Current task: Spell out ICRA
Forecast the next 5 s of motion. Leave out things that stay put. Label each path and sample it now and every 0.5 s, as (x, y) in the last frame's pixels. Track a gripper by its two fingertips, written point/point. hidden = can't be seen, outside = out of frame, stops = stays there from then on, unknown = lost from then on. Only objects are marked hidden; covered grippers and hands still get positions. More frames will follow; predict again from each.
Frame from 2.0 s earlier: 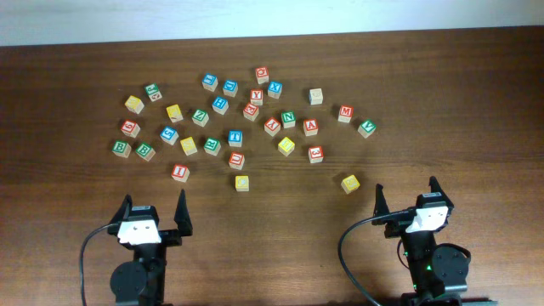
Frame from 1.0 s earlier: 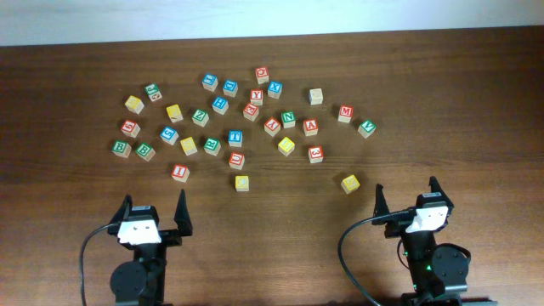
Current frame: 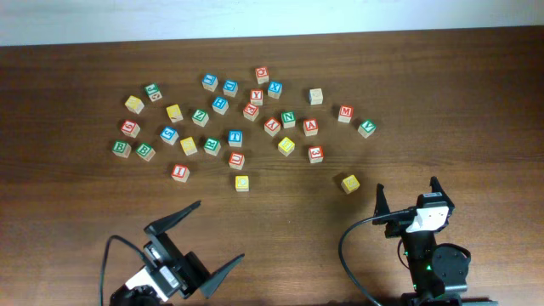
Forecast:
robot's left gripper: (199, 201)/(236, 246) (202, 176)/(235, 239) (208, 134)/(233, 173) (201, 151)/(244, 163) (188, 164)/(233, 163) (202, 184)/(245, 185) (231, 146)/(274, 149) (184, 152)/(227, 146) (163, 170)/(203, 162) (156, 174)/(196, 169) (154, 173)/(191, 168)

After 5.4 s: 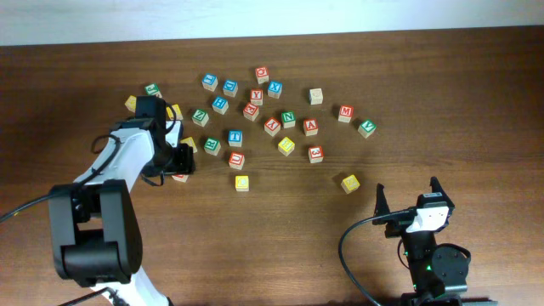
red letter I block: (180, 173) (181, 173) (182, 173) (183, 173) (184, 173) (184, 173) (194, 170) (242, 207) (243, 224) stops
robot's left gripper: (167, 170)/(191, 169) (173, 173)/(190, 172) (177, 177)/(189, 177) (177, 175)/(189, 174) (179, 176)/(190, 175) (180, 173)/(189, 172) (192, 170)/(200, 168) (241, 211)/(250, 211) (234, 223)/(248, 222) (230, 223)/(251, 221) (236, 178)/(261, 177)

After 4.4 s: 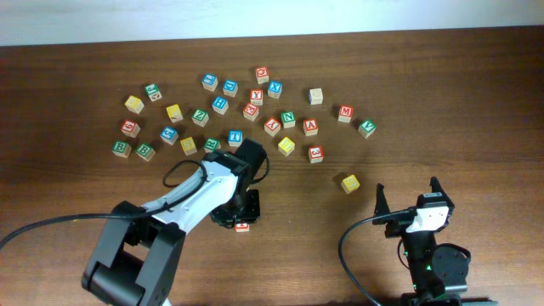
yellow letter C block: hidden hidden hidden hidden (253, 190) (255, 199) (264, 212) (269, 218) stops
robot's left gripper: (234, 223)/(247, 221) (228, 193)/(259, 191) (227, 180)/(252, 180) (236, 179)/(248, 179) (241, 182)/(250, 182) (250, 191)/(258, 191) (271, 212)/(279, 213) (266, 207)/(274, 206) (262, 218)/(269, 218) (264, 217)/(277, 217) (264, 218)/(278, 217)

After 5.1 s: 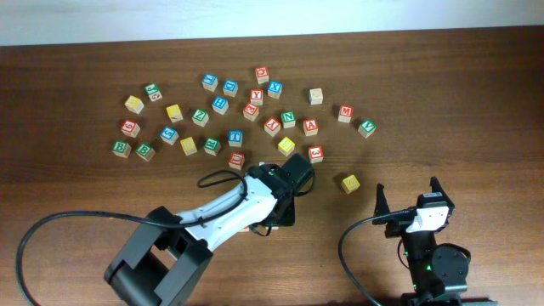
robot's left gripper: (259, 218)/(282, 217) (253, 192)/(277, 190) (222, 208)/(248, 207) (227, 228)/(246, 227) (236, 224)/(247, 223) (244, 219)/(254, 218) (248, 219)/(258, 218) (244, 221)/(259, 221) (244, 210)/(260, 209) (238, 173)/(257, 171) (205, 161)/(238, 157)

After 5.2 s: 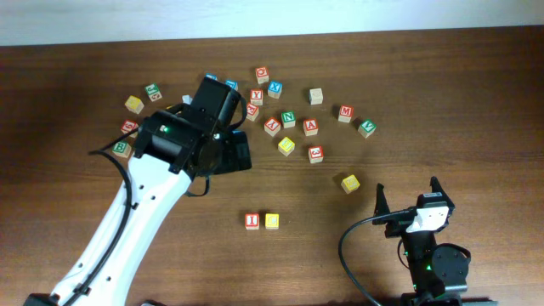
robot's left gripper: (191, 164)/(239, 156) (176, 173)/(224, 162) (163, 161)/(209, 145) (154, 163)/(199, 145) (131, 165)/(174, 143) (119, 173)/(161, 148) (102, 184)/(139, 153) (97, 192)/(131, 156) stops
robot's right gripper: (380, 185)/(424, 181) (380, 185)/(424, 181) (380, 185)/(424, 181) (348, 205)/(379, 183) (379, 177)/(416, 144) (242, 99)/(273, 74) (217, 116)/(244, 91) (201, 153)/(219, 125) (196, 158)/(209, 134) (199, 158)/(211, 137) (205, 151)/(211, 142)

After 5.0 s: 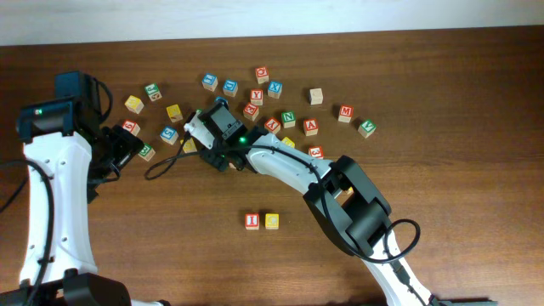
robot's right gripper: (205, 151)/(211, 142) (205, 139)/(211, 131) (326, 137)/(337, 133) (309, 197)/(319, 196) (293, 211)/(302, 211) (293, 213)/(302, 213) (287, 216)/(299, 215) (290, 215)/(300, 215) (287, 223)/(300, 222) (289, 221)/(307, 220) (303, 187)/(344, 189)

